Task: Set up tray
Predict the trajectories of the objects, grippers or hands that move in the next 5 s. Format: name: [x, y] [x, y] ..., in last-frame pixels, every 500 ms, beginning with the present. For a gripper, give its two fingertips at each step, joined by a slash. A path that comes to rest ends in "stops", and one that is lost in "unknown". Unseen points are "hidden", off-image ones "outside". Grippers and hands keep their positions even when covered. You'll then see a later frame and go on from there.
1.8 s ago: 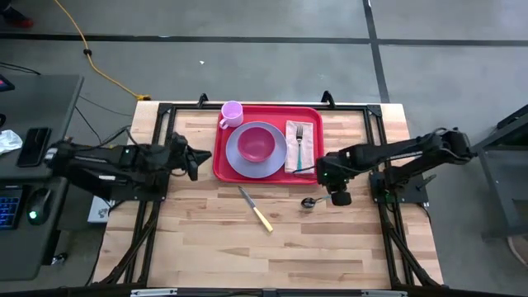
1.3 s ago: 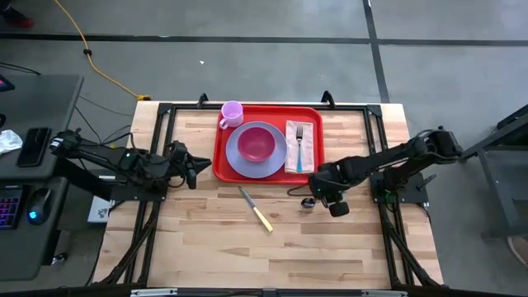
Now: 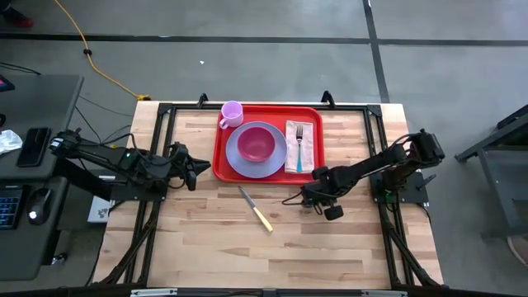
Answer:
spoon with blue handle: [322, 198] [322, 198] [326, 199] [331, 198] [321, 189] [301, 169] [297, 159] [296, 154] [294, 149] stops
robot's left gripper: [209, 162]/[211, 165] [209, 162]/[211, 165] [209, 162]/[211, 165] [209, 162]/[211, 165] [209, 162]/[211, 165] [206, 162]/[208, 165] [205, 162]/[207, 165] [203, 163]/[205, 166] [202, 163]/[203, 165] [200, 162]/[202, 165] [198, 153]/[200, 156]
robot's right gripper: [321, 199]/[320, 196] [320, 196]/[320, 196] [322, 197]/[322, 197] [325, 203]/[325, 203] [317, 189]/[317, 189] [294, 163]/[294, 163] [292, 154]/[292, 154] [290, 140]/[290, 140] stops

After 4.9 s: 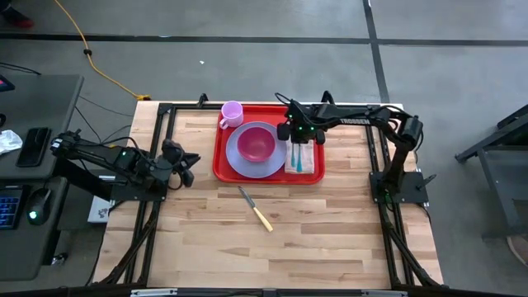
robot's left gripper: [199, 155]/[201, 158] [199, 154]/[201, 156] [199, 156]/[201, 159] [200, 165]/[201, 168] [200, 165]/[201, 168] [200, 165]/[201, 168] [201, 166]/[201, 170] [200, 173]/[200, 176] [200, 178]/[200, 181] stops
robot's right gripper: [290, 142]/[291, 142] [292, 142]/[292, 142] [293, 142]/[293, 142] [290, 147]/[290, 147] [290, 143]/[291, 143] [289, 141]/[291, 141] [288, 145]/[289, 145] [299, 149]/[300, 149] [285, 165]/[285, 165] [276, 182]/[276, 182] [268, 188]/[268, 188]

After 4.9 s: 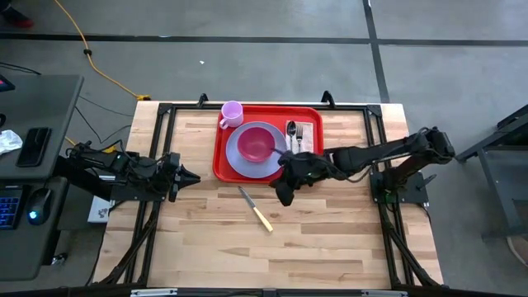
robot's right gripper: [270, 185]/[270, 185] [259, 204]/[260, 203] [255, 208]/[257, 206] [251, 216]/[252, 213] [255, 213]/[256, 210] [253, 213]/[257, 207] [257, 218]/[261, 212] [255, 218]/[259, 212] [259, 214]/[261, 211] [260, 216]/[261, 215] [255, 220]/[255, 220]

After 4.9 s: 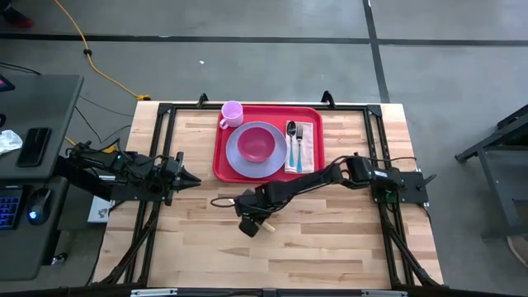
robot's right gripper: [256, 219]/[256, 219] [256, 221]/[256, 221] [256, 220]/[256, 220] [256, 222]/[258, 220] [253, 225]/[255, 223] [253, 225]/[255, 223] [241, 227]/[243, 225] [242, 228]/[243, 225] [242, 230]/[244, 227] [244, 232]/[245, 229] [249, 231]/[251, 228]

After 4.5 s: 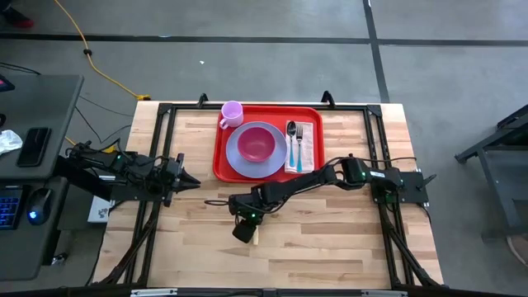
robot's right gripper: [244, 232]/[245, 229] [249, 231]/[251, 228] [258, 234]/[260, 231] [259, 232]/[262, 229] [250, 223]/[257, 219] [248, 224]/[257, 222] [247, 221]/[256, 219] [249, 223]/[258, 221] [253, 218]/[260, 217] [253, 223]/[258, 222] [255, 222]/[259, 222]

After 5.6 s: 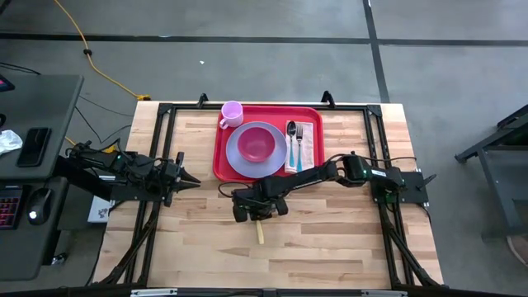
knife with yellow handle: [257, 217] [267, 218] [276, 218] [281, 219] [283, 219] [293, 223] [294, 206] [295, 189] [297, 170] [302, 148] [308, 144]
robot's right gripper: [261, 221]/[262, 220] [264, 222]/[266, 222] [284, 221]/[286, 220] [284, 222]/[287, 221] [286, 221]/[287, 220] [295, 224]/[296, 223] [300, 224]/[301, 224] [301, 202]/[303, 201] [297, 168]/[299, 168] [303, 143]/[304, 143] [306, 141]/[307, 140]

